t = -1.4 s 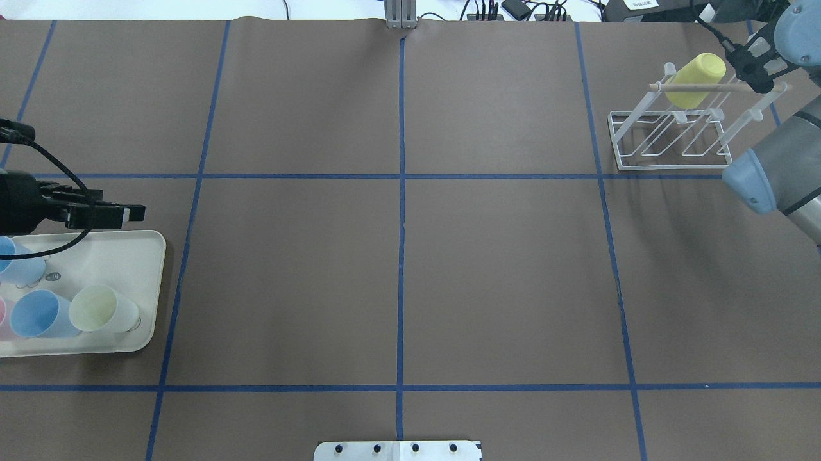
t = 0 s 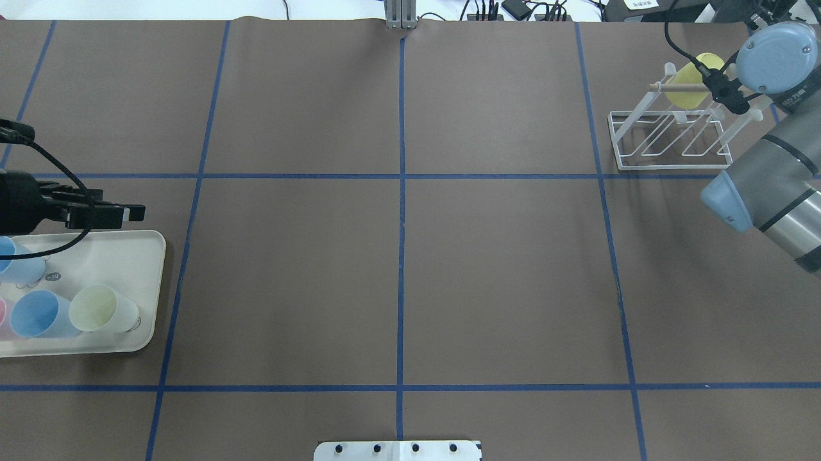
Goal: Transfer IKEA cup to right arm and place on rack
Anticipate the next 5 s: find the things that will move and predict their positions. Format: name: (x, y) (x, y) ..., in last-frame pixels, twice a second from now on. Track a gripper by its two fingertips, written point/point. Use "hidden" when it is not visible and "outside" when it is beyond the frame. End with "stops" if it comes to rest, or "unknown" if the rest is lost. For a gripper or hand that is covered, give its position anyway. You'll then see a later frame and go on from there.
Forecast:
robot's left gripper: (105, 197)/(143, 212) (105, 197)/(143, 213) (105, 198)/(144, 213) (105, 198)/(144, 213) (104, 198)/(143, 213) (76, 201)/(116, 221) (45, 203)/(88, 223) (6, 217)/(48, 242) outside outside outside
robot's right gripper: (800, 54)/(774, 29) (796, 58)/(770, 35) (793, 60)/(767, 36) (793, 62)/(767, 32) (792, 60)/(763, 24) (757, 67)/(740, 20) (696, 101)/(706, 46) (619, 148)/(646, 102) (580, 179)/(610, 136) stops

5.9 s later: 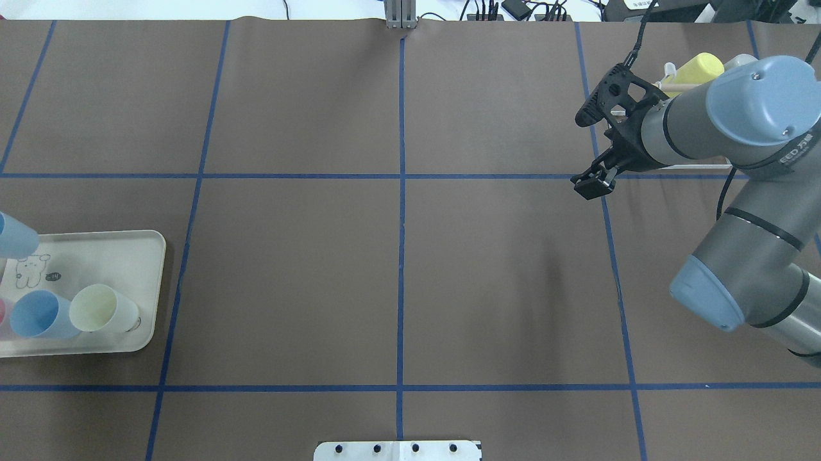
light blue cup: (10, 236) (16, 189) (74, 167) (131, 145) (231, 166) (314, 203) (336, 230) (357, 254) (366, 256) (372, 255) (374, 256)
robot's left gripper: outside outside outside (111, 133)/(111, 133) (244, 171)/(245, 171) (291, 210)/(291, 210) (314, 239)/(315, 239) (330, 255)/(330, 255) (337, 254)/(338, 254) (344, 255)/(344, 254) (344, 256)/(345, 255)
robot's right gripper: (575, 182)/(605, 139) (543, 188)/(570, 144) (492, 209)/(516, 165) (434, 249)/(457, 204) (386, 282)/(409, 230) (374, 299)/(395, 242) stops

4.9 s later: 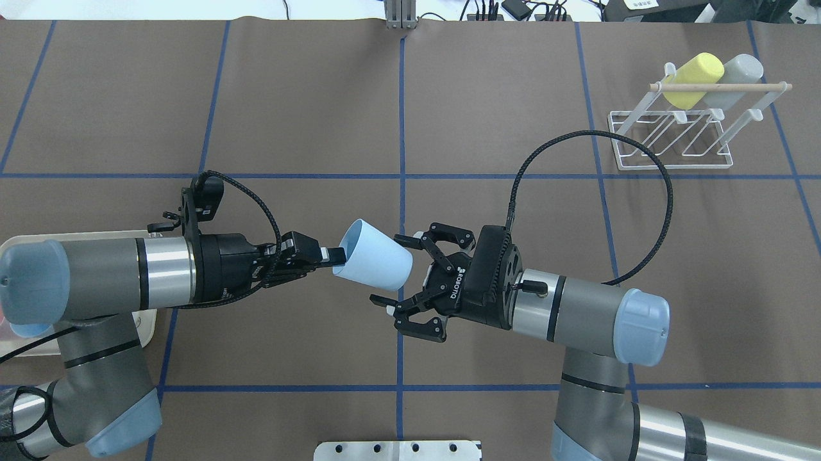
light blue cup: (373, 256) (375, 256) (377, 255) (408, 238) (458, 202) (513, 155) (597, 98) (684, 33) (688, 27) (679, 40) (670, 54)
robot's left gripper: (344, 255)/(345, 255) (345, 255)/(346, 255) (340, 258)/(352, 247) (288, 243)/(313, 227) (167, 212)/(196, 213) (57, 193)/(87, 209) (48, 191)/(78, 209) stops
robot's right gripper: (371, 297)/(393, 242) (371, 290)/(390, 244) (373, 286)/(390, 244) (396, 272)/(414, 233) (458, 224)/(476, 190) (522, 175)/(540, 142) (614, 111)/(627, 72) (708, 48)/(709, 4) (715, 29)/outside (708, 46)/(688, 13) (707, 55)/(687, 23)

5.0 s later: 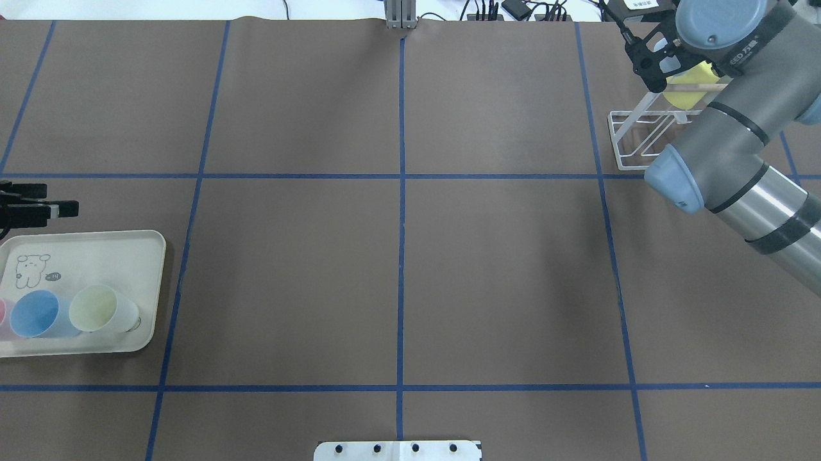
light blue cup: (670, 54) (667, 60) (658, 77) (654, 85) (655, 85) (655, 85) (655, 85) (655, 85) hidden hidden hidden
robot's left gripper: (48, 192)/(78, 209) (49, 191)/(78, 208) (49, 191)/(79, 208) (49, 191)/(79, 208) (48, 192)/(78, 209) (42, 192)/(73, 210) (18, 202)/(53, 220) (3, 232)/(40, 253) (10, 268)/(49, 290) outside/(39, 309) (20, 293)/(37, 304)
robot's right gripper: (707, 55)/(687, 23) (702, 62)/(682, 31) (697, 69)/(677, 39) (699, 75)/(675, 41) (691, 73)/(666, 29) (641, 80)/(636, 25) (578, 91)/(599, 36) (522, 119)/(559, 77) (505, 133)/(543, 94) stops

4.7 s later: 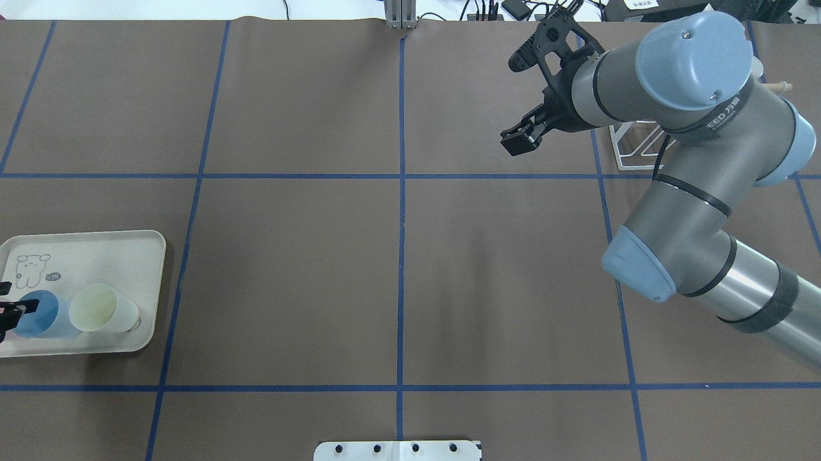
blue cup: (46, 315) (47, 314) (55, 307) (55, 246) (98, 185) (178, 147) (277, 147) (382, 175) (407, 194) (413, 211) (416, 217)
robot's left gripper: (3, 287)/(37, 309) (28, 295)/(39, 302) (42, 295)/(43, 295) (28, 232)/(30, 233) (75, 156)/(76, 157) (175, 135)/(176, 135) (299, 157)/(300, 156) (362, 181)/(363, 181) (378, 196)/(379, 196) (386, 213)/(387, 213) (390, 223)/(391, 223)
robot's right gripper: (505, 138)/(543, 98) (505, 138)/(542, 99) (503, 139)/(540, 100) (489, 157)/(525, 117) (461, 175)/(493, 134) (449, 188)/(474, 147) (448, 209)/(468, 166) (432, 227)/(450, 181) (423, 242)/(437, 195) (418, 248)/(433, 198) (415, 250)/(430, 200)

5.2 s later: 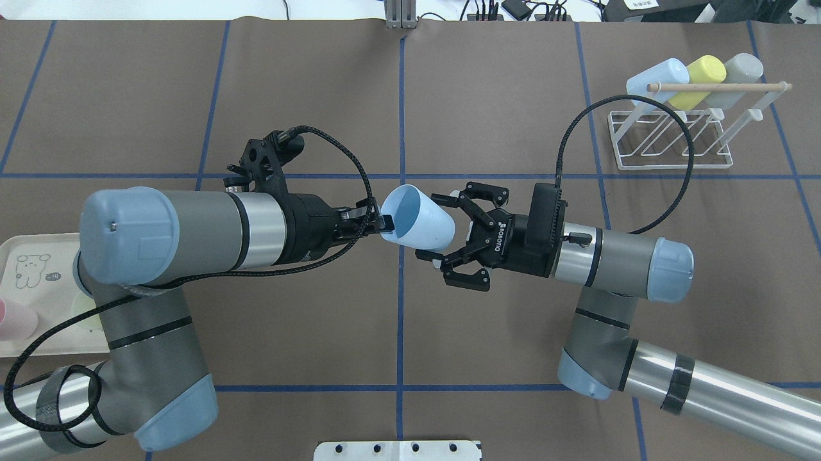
blue cup: (417, 219) (417, 219) (417, 219) (416, 217) (420, 214) (441, 198) (468, 168) (503, 142) (554, 119) (687, 77) (740, 81)
robot's left gripper: (390, 223)/(391, 223) (389, 222)/(390, 221) (389, 221)/(390, 221) (388, 221)/(389, 221) (375, 218)/(397, 208) (317, 204)/(364, 193) (207, 188)/(257, 195) (99, 157)/(152, 174) (26, 138)/(80, 163) (14, 140)/(68, 166) (16, 138)/(70, 165)
robot's right gripper: (415, 251)/(429, 200) (415, 251)/(429, 201) (414, 251)/(427, 204) (413, 248)/(425, 207) (416, 245)/(428, 205) (443, 224)/(456, 187) (471, 186)/(488, 153) (507, 166)/(525, 128) (602, 128)/(615, 85) (723, 92)/(719, 47) (777, 96)/(764, 53)

